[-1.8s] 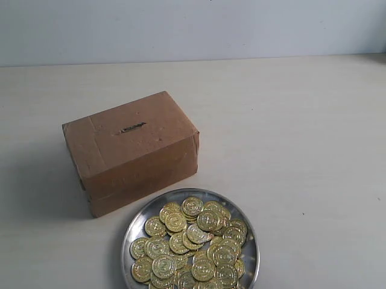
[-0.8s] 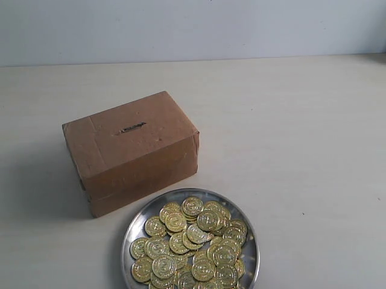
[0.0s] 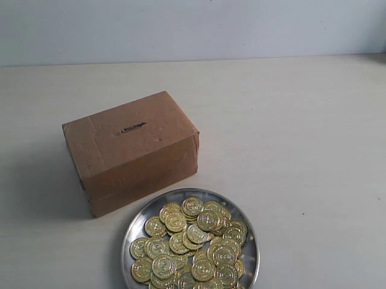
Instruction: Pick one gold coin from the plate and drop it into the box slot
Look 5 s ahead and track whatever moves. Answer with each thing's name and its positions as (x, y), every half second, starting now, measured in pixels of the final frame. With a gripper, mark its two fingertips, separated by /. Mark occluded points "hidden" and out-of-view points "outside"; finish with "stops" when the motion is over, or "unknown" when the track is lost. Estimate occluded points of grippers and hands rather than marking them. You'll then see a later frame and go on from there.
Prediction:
robot's right gripper: outside outside outside outside (341, 66)/(341, 66) (332, 73)/(332, 73) (308, 121)/(308, 121) (218, 178)/(218, 178) (200, 241)/(200, 241) (209, 273)/(214, 254) (165, 278)/(171, 255)

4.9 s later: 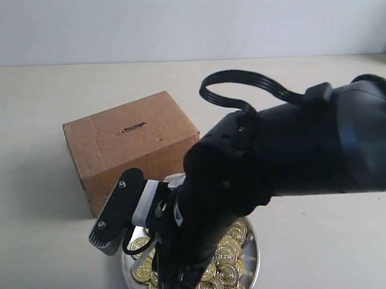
gold coin: hidden hidden hidden hidden hidden hidden hidden (170, 236) (167, 237) (170, 190) hidden
robot's left gripper: outside outside outside outside outside outside outside outside outside (12, 165)/(12, 165) (86, 179)/(89, 177)
robot's right gripper: (169, 276)/(175, 254) (157, 284)/(166, 247) (157, 284)/(166, 247) (156, 282)/(165, 249) (156, 279)/(165, 250) (157, 276)/(166, 246) (173, 263)/(171, 227) (172, 267)/(168, 228) (171, 267)/(166, 227) (157, 215)/(153, 170) (160, 210)/(156, 166)

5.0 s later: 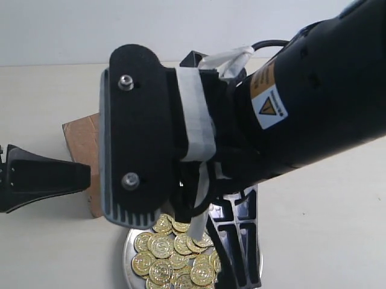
gold coin: hidden hidden (159, 169) (157, 160) hidden hidden hidden (121, 132) (121, 108) (133, 117) (134, 123)
robot's left gripper: (86, 179)/(89, 177) (101, 177)/(103, 167) (136, 173)/(148, 166) (146, 168)/(161, 162) (150, 169)/(162, 163) (156, 166)/(157, 166) (157, 161)/(158, 161) (116, 101)/(117, 102) (127, 102)/(127, 103) (125, 116)/(126, 117) (129, 125)/(130, 126)
robot's right gripper: (160, 210)/(156, 166) (151, 193)/(153, 150) (153, 195)/(155, 155) (147, 188)/(150, 147) (148, 189)/(152, 149) (148, 188)/(152, 148) (167, 190)/(176, 128) (200, 187)/(200, 187) (264, 224)/(264, 223) (265, 219)/(266, 219) (265, 219)/(266, 219)

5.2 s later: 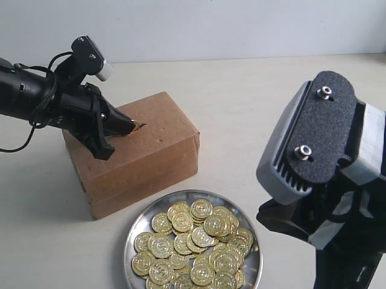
robot's left gripper: (131, 127)/(131, 128) (132, 124)/(132, 124) (127, 97)/(134, 108) (95, 5)/(95, 5) outside outside outside stops
robot's right gripper: (265, 219)/(266, 219) (265, 219)/(266, 219) (265, 218)/(265, 218) (212, 162)/(212, 162) (211, 161)/(212, 161) (336, 39)/(337, 38) outside stops

